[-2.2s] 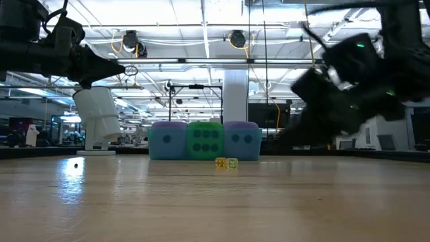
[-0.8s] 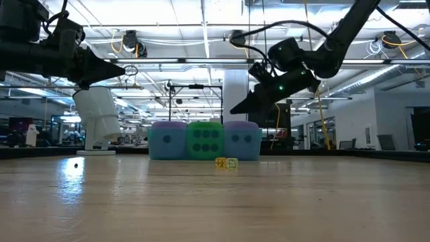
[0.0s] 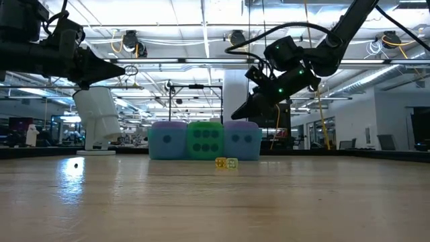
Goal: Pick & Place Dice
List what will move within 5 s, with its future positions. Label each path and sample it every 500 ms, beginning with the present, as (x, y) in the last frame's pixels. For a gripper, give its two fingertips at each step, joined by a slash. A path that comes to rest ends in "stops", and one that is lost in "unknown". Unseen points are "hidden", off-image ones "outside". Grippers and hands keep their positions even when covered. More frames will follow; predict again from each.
robot's left gripper: (125, 72)/(125, 71) (125, 72)/(125, 71) (145, 76)/(145, 76) (203, 86)/(203, 86) (229, 97)/(229, 97) (232, 103)/(232, 103) (231, 104)/(231, 103) (221, 72)/(221, 72) (170, 69)/(170, 69) (151, 69)/(151, 69) (151, 69)/(152, 68)
robot's right gripper: (234, 116)/(234, 115) (232, 117)/(235, 113) (231, 115)/(233, 108) (231, 114)/(233, 106) (232, 115)/(234, 107) (230, 110)/(233, 103) (228, 105)/(231, 98) (235, 101)/(237, 99) (254, 60)/(249, 70) (277, 86)/(267, 97) (250, 128)/(244, 134)

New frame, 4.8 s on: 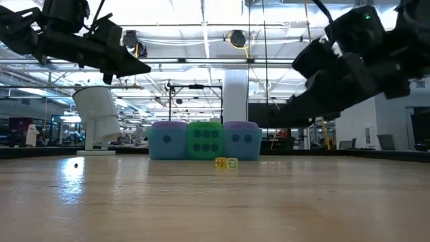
robot's right gripper: (270, 118)/(263, 126) (225, 148)/(225, 150) (217, 167)/(220, 169) (221, 173)/(222, 173) (221, 155)/(222, 155) (234, 77)/(236, 77) (241, 104)/(242, 105) (233, 112)/(238, 112) (235, 59)/(236, 64) (250, 67)/(250, 68) (252, 109)/(252, 111)

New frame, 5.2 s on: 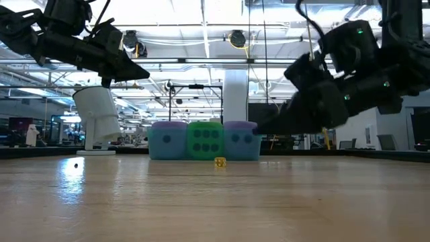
robot's left gripper: (150, 75)/(150, 74) (150, 75)/(150, 74) (150, 76)/(150, 75) (150, 76)/(150, 75) (150, 76)/(150, 75) (150, 76)/(150, 76) (150, 76)/(150, 76) (149, 77)/(150, 76) (136, 69)/(136, 68) (122, 46)/(122, 46) (119, 64)/(119, 64)
robot's right gripper: (251, 134)/(250, 135) (217, 157)/(218, 154) (208, 165)/(211, 161) (211, 167)/(212, 166) (209, 145)/(210, 144) (231, 72)/(232, 71) (240, 120)/(242, 120) (235, 95)/(241, 96) (272, 51)/(271, 52) (313, 45)/(313, 46) (321, 60)/(321, 60)

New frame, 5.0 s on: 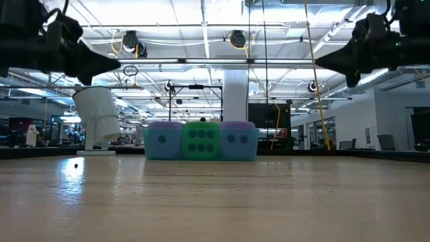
robot's left gripper: (119, 62)/(119, 62) (117, 72)/(117, 72) (116, 93)/(116, 92) stops
robot's right gripper: (321, 58)/(321, 58) (321, 78)/(321, 78) (322, 85)/(322, 85) stops

